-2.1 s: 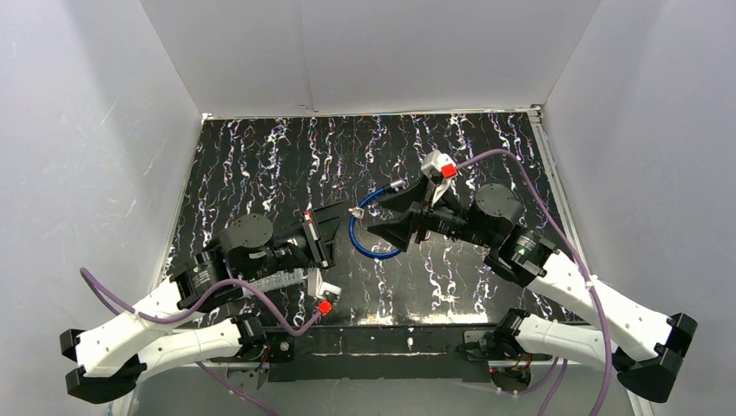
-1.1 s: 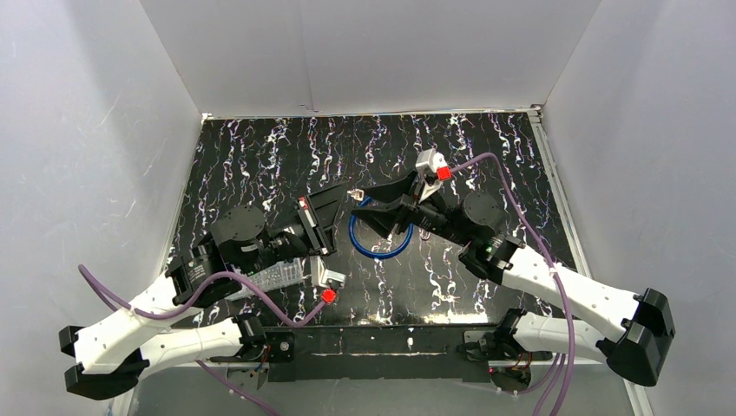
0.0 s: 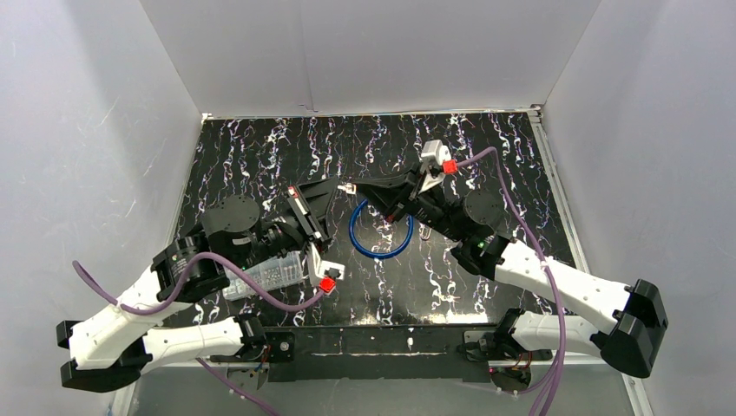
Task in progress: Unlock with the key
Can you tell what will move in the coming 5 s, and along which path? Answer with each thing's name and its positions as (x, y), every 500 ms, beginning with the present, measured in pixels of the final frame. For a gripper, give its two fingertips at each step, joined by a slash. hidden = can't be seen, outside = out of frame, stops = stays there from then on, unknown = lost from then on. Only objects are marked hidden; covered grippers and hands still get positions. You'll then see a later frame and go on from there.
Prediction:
small metal keys on ring: (347, 187) (341, 200) (366, 220) (360, 222) (355, 216) (351, 199) (351, 200) (353, 193) (349, 192) (352, 206) (349, 216)
left gripper: (339, 180)/(339, 187) (331, 197)/(331, 201) (357, 215)/(357, 220) (351, 219)/(351, 223) (346, 215)/(346, 220) (343, 199)/(343, 203) (343, 198)/(343, 203) (342, 191)/(342, 196) (339, 191)/(339, 195) (343, 204)/(343, 209) (342, 213)/(342, 218)
right gripper: (352, 180)/(354, 187) (373, 184)/(369, 192) (373, 212)/(370, 226) (369, 212)/(366, 228) (368, 219)/(365, 235) (358, 209)/(350, 230) (349, 201)/(347, 207) (356, 200)/(354, 205) (364, 201)/(363, 207) (364, 188)/(358, 206) (355, 206)/(349, 220)

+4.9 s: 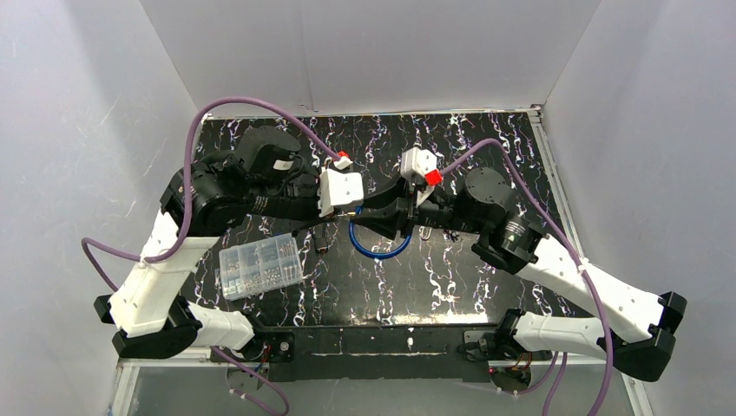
blue cable lock: (381, 222) (381, 222) (381, 222) (381, 222) (381, 222) (381, 222) (381, 222) (379, 224) (376, 229) (362, 240) (335, 256)
small metal keys on ring: (350, 215) (346, 219) (347, 222) (365, 225) (383, 227) (401, 226) (421, 220) (431, 216) (431, 214) (426, 215) (416, 219)
left gripper: (343, 213)/(343, 217) (339, 215)/(339, 220) (338, 216)/(338, 222) (342, 208)/(343, 225) (346, 200)/(348, 228) (361, 191)/(358, 222) (387, 183)/(374, 206) (398, 181)/(382, 199) (391, 188)/(381, 202) (374, 200)/(368, 211) (346, 216)/(341, 226)
right gripper: (357, 203)/(350, 219) (349, 211)/(346, 221) (347, 218)/(346, 222) (365, 219)/(364, 224) (383, 221)/(383, 225) (401, 220)/(401, 225) (421, 216)/(421, 220) (431, 213)/(431, 217) (432, 210)/(432, 215) (427, 211)/(427, 215) (416, 214)/(416, 219)

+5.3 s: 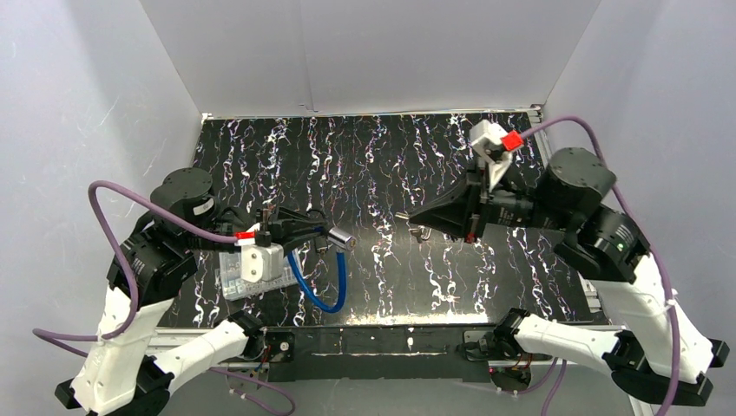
blue cable lock: (319, 265) (315, 253) (312, 243) stops
small metal keys on ring: (409, 222) (395, 221) (383, 222) (375, 225) (367, 224) (364, 222) stops
left gripper: (329, 226)/(325, 236) (324, 214)/(321, 224) (321, 206)/(318, 215) stops
right gripper: (409, 216)/(409, 221) (394, 215)/(394, 219) (381, 215)/(381, 219) (372, 219)/(372, 224) (365, 217)/(365, 222) (362, 216)/(362, 221) stops

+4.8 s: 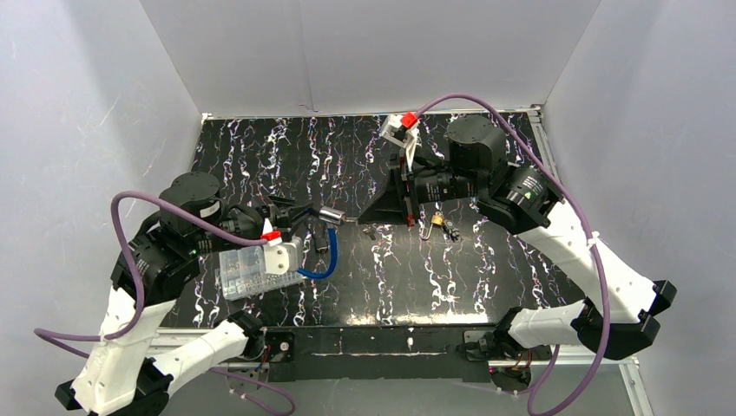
right gripper: (358, 217)/(358, 222) (359, 220)/(359, 224) (358, 219)/(358, 224) (358, 217)/(358, 221) (355, 216)/(355, 220) (352, 213)/(352, 218) (348, 209)/(348, 213) (346, 208)/(346, 214) (346, 208)/(346, 215) (361, 206)/(361, 211) (358, 204)/(358, 208)

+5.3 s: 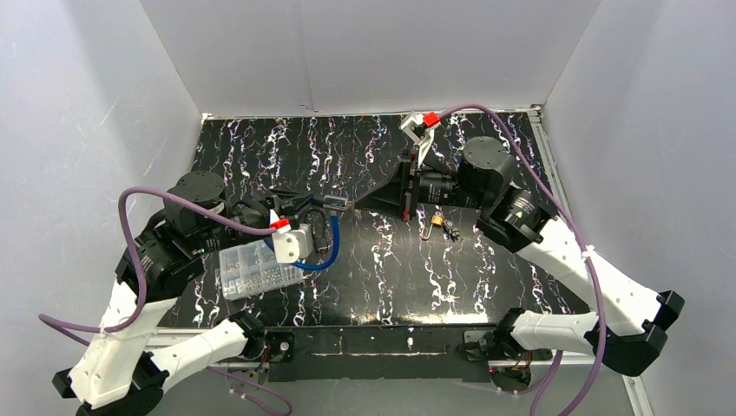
blue cable lock: (305, 231) (296, 228) (309, 228) (317, 219) (318, 211) (328, 218) (339, 228) (340, 233) (336, 234) (333, 232) (326, 227)
small metal keys on ring: (355, 208) (348, 203) (357, 205) (365, 190) (366, 175) (367, 183) (369, 196) (371, 204) (371, 206) (362, 200) (347, 197)
left gripper: (321, 195)/(319, 206) (314, 192)/(313, 202) (323, 192)/(321, 202) (332, 180)/(330, 190) (333, 169)/(332, 180) (337, 169)/(338, 195) (342, 170)/(345, 216) (350, 184)/(349, 225) (356, 203)/(352, 224) (350, 203)/(349, 218) (340, 201)/(340, 214)
right gripper: (354, 202)/(354, 207) (346, 198)/(346, 202) (367, 190)/(359, 209) (382, 199)/(369, 224) (359, 208)/(350, 226) (359, 219)/(353, 232) (367, 231)/(364, 240) (370, 236)/(367, 244) (369, 235)/(366, 243) (372, 224)/(368, 240) (385, 203)/(383, 229)

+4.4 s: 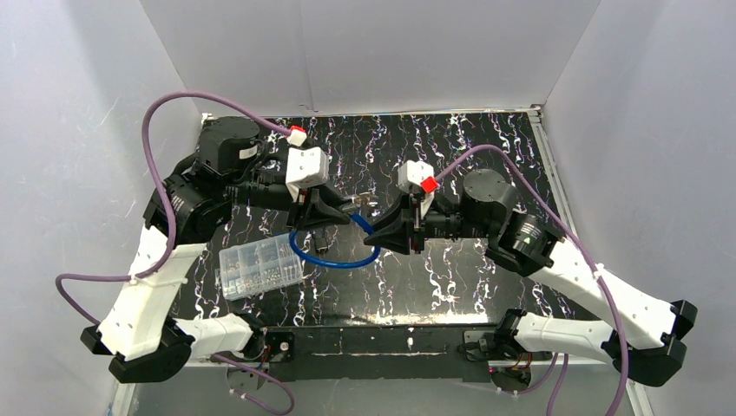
blue cable lock: (335, 233) (326, 227) (327, 229) (323, 229) (316, 230) (315, 229) (297, 220) (295, 209) (302, 191) (305, 184) (319, 207)
small metal keys on ring: (366, 201) (348, 197) (348, 202) (344, 205) (343, 206) (343, 207) (342, 210) (344, 208) (348, 198) (348, 191) (346, 192)
left gripper: (352, 203)/(351, 219) (341, 200)/(341, 214) (337, 205)/(337, 218) (335, 206)/(335, 219) (333, 207)/(333, 221) (332, 208)/(332, 220) (325, 205)/(325, 216) (325, 200)/(322, 211) (331, 185)/(327, 198) stops
right gripper: (368, 228)/(363, 241) (389, 209)/(386, 234) (359, 176)/(354, 201) (346, 191)/(344, 203) (344, 200)/(344, 206) (343, 202)/(343, 207) (341, 206)/(341, 210) (344, 203)/(344, 207) (349, 194)/(349, 198) (370, 162)/(369, 168) (378, 163)/(374, 184)

